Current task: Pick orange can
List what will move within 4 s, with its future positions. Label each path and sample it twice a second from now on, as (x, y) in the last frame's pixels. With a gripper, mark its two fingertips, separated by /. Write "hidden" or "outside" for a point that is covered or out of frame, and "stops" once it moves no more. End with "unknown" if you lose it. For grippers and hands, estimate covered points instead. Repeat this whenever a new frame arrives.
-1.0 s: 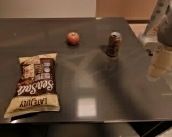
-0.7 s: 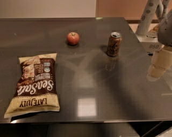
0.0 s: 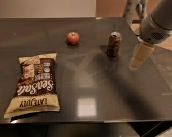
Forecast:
orange soda can: (114, 44) (114, 44) (114, 44) (114, 44) (114, 44) (114, 45) (113, 42) (109, 34) (106, 25)
robot gripper: (132, 69)/(137, 49) (124, 60)/(129, 43) (117, 52)/(123, 37) (112, 51)/(118, 36) (109, 49)/(114, 35) (110, 46)/(113, 37) (110, 42)/(112, 36) (107, 35)/(109, 28) (104, 26)/(106, 20)

